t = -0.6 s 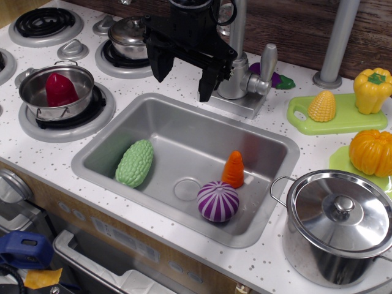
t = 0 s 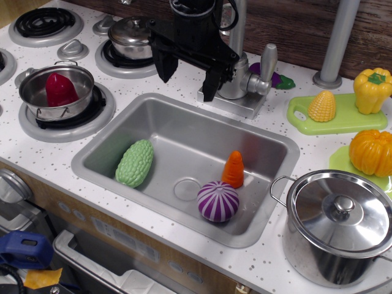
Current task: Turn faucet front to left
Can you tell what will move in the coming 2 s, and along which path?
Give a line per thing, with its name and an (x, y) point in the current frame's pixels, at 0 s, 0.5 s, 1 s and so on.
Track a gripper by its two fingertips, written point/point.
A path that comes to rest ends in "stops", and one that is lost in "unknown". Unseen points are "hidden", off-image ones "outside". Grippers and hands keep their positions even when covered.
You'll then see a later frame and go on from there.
grey faucet spout: (225, 28) (224, 28) (221, 23) (213, 19) (208, 16)
black robot gripper: (165, 82)/(208, 101) (169, 59)/(211, 75) (175, 48)/(198, 56) (164, 36)/(184, 44) (157, 28)/(175, 37)

